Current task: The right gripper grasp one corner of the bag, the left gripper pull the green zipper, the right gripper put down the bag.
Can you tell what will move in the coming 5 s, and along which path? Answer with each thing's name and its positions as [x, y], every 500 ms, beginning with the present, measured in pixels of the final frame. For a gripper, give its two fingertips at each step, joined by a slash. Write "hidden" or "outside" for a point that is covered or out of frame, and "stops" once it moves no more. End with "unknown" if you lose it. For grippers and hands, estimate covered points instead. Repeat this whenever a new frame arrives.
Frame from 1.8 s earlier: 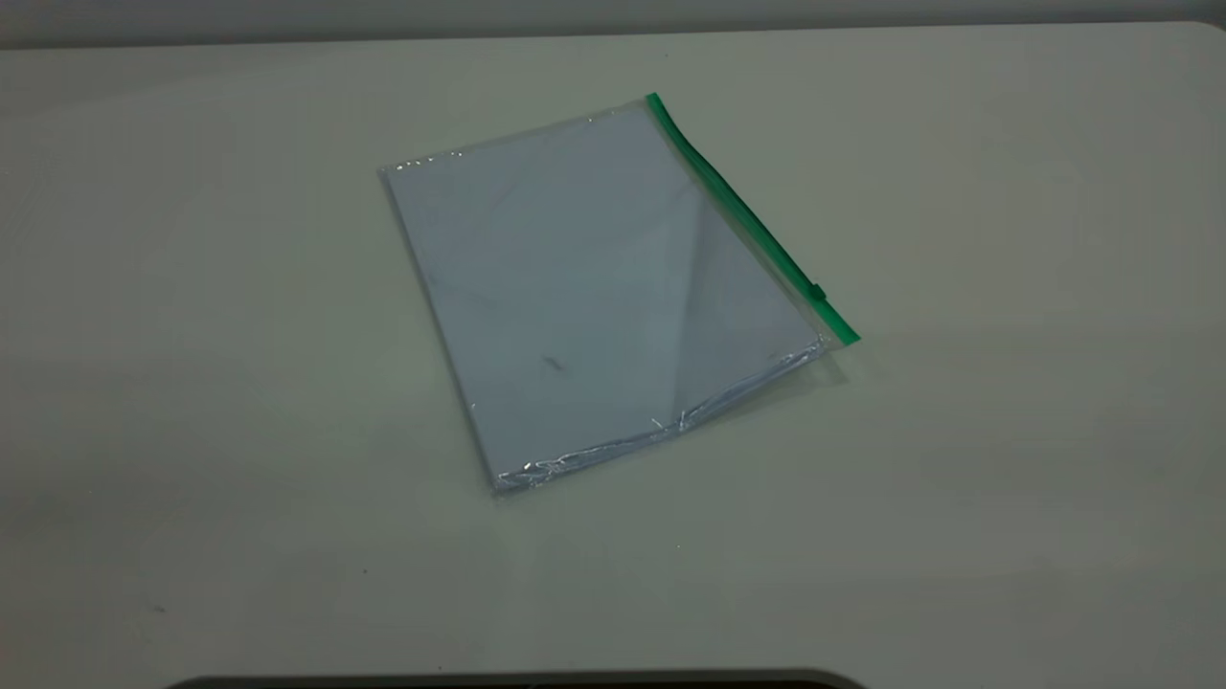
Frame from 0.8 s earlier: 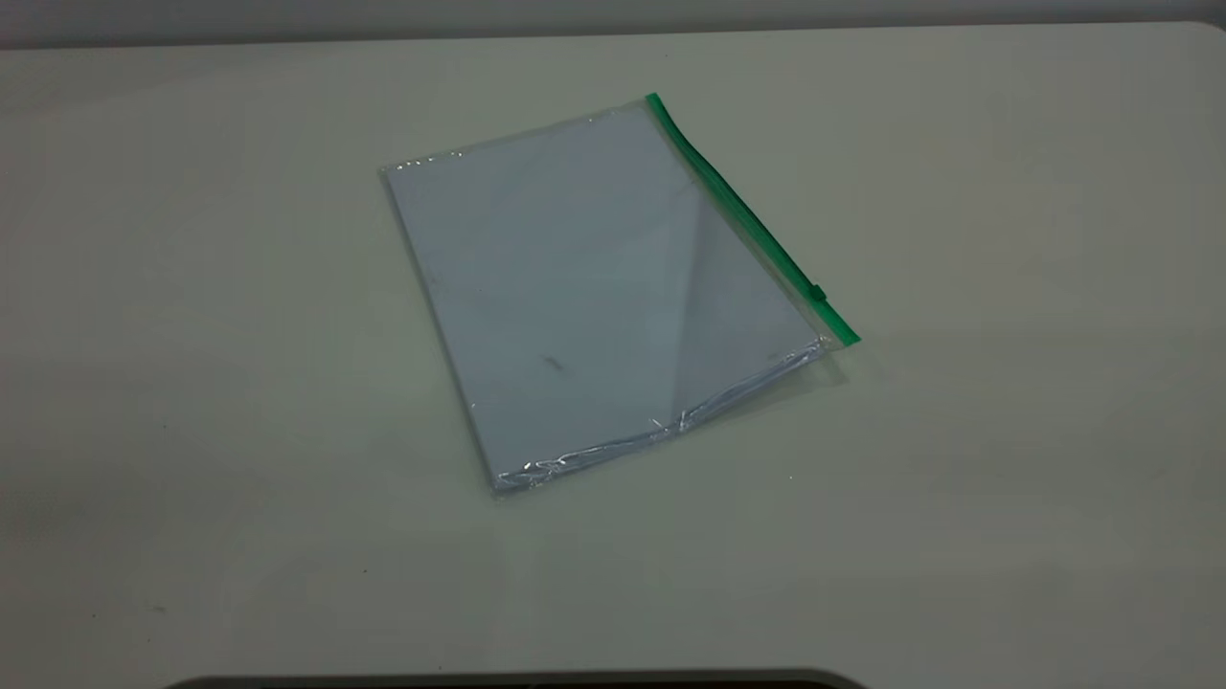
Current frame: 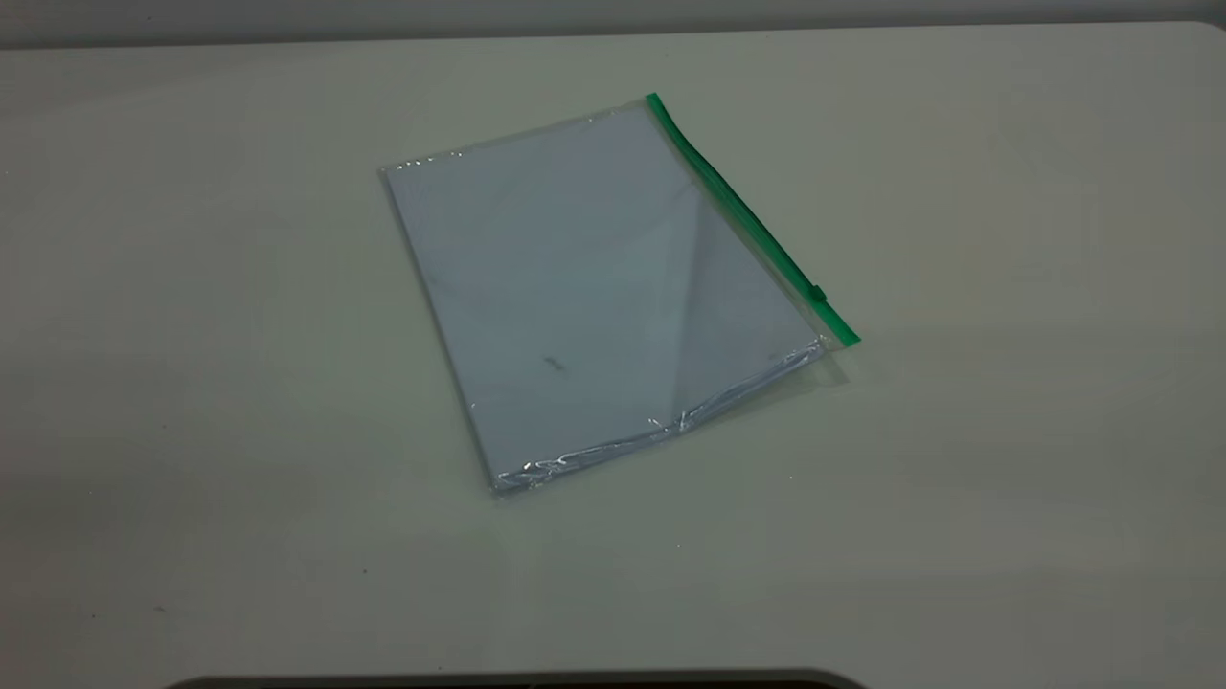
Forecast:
clear document bag with green zipper: [600, 285] [600, 285] [600, 285] [600, 285] [600, 285] [600, 285] [597, 284] [685, 341] [638, 267] [578, 288] [551, 297]
robot's left gripper: outside outside outside outside outside outside outside outside outside outside [611, 17]/[624, 32]
robot's right gripper: outside outside [1015, 151]/[1085, 179] [883, 306]/[936, 350] [818, 326]/[859, 368] [766, 335]/[807, 370] [770, 343]/[774, 346] [893, 379]/[896, 380] [711, 130]/[714, 130] [709, 144]/[712, 145] [687, 151]/[690, 151]

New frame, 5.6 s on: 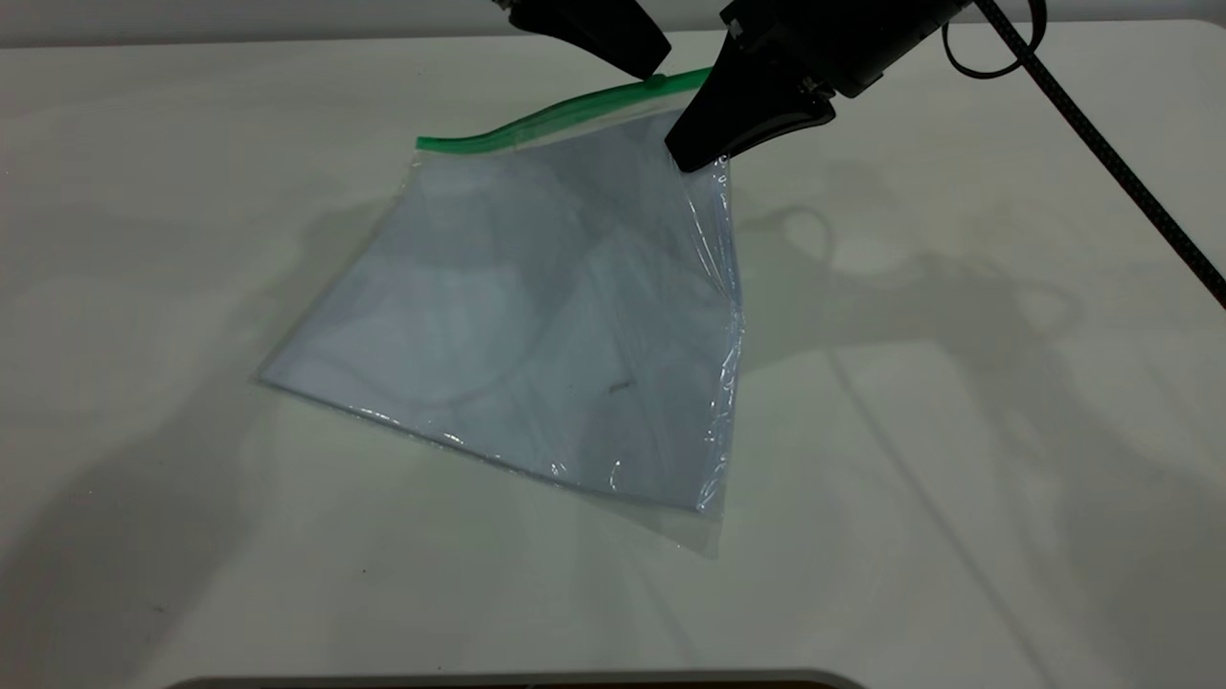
clear document bag with green zipper: [550, 297] [548, 297] [545, 295] [547, 288] [580, 273] [591, 260] [588, 258] [584, 257] [579, 256] stops
robot's left gripper: [648, 48]/[662, 65] [665, 77]/[678, 93] [668, 81]/[675, 89] [671, 81]/[673, 84] [658, 62]/[660, 64] [596, 67]/[597, 70] [526, 80]/[527, 83] [480, 116]/[482, 119] [407, 147]/[409, 150] [347, 158]/[349, 161] [306, 173]/[309, 177]
robot's right gripper: [686, 149]/[689, 150] [684, 149]/[687, 149] [681, 144]/[683, 145] [689, 136]/[691, 137] [715, 91]/[718, 92] [721, 58]/[724, 59] [715, 47]/[718, 48] [713, 41]/[715, 42] stops

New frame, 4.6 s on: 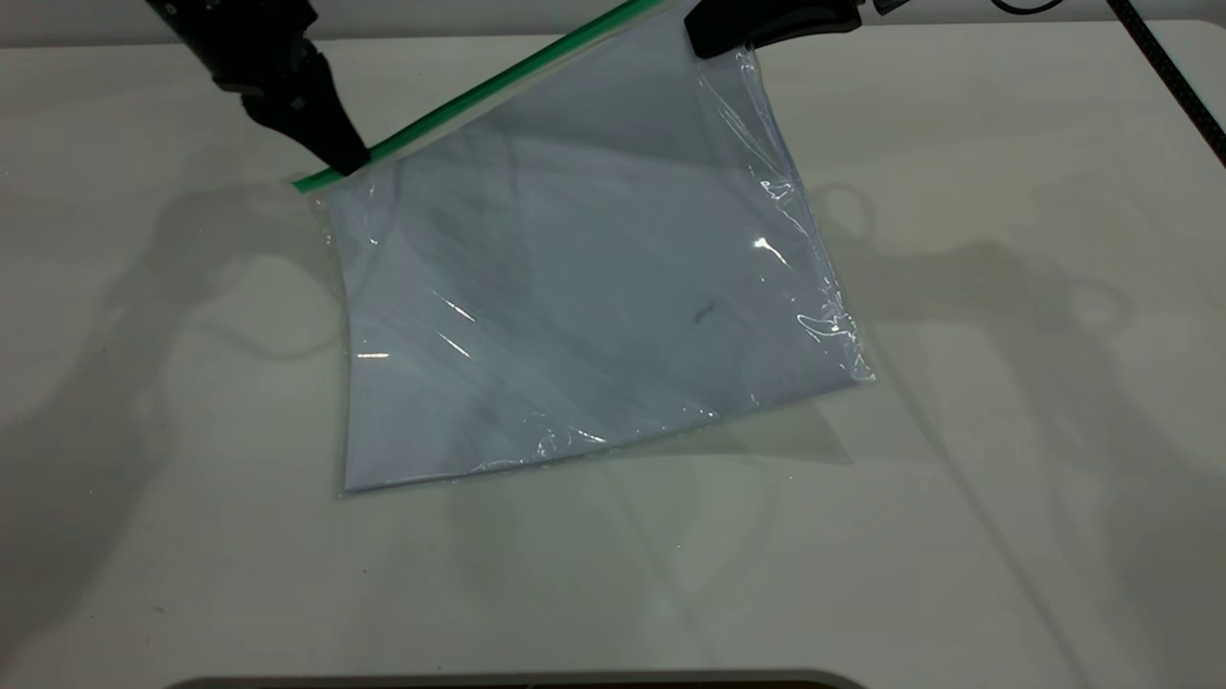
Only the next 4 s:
clear document bag with green zipper: [573, 253] [573, 251] [609, 261] [610, 301] stops
robot's left gripper: [339, 160]/[342, 163] [306, 173]/[309, 177] outside/[322, 5] outside outside outside outside outside outside
robot's right gripper: [709, 34]/[711, 35] [709, 33]/[711, 35] [726, 38]/[736, 38] outside outside outside outside outside outside

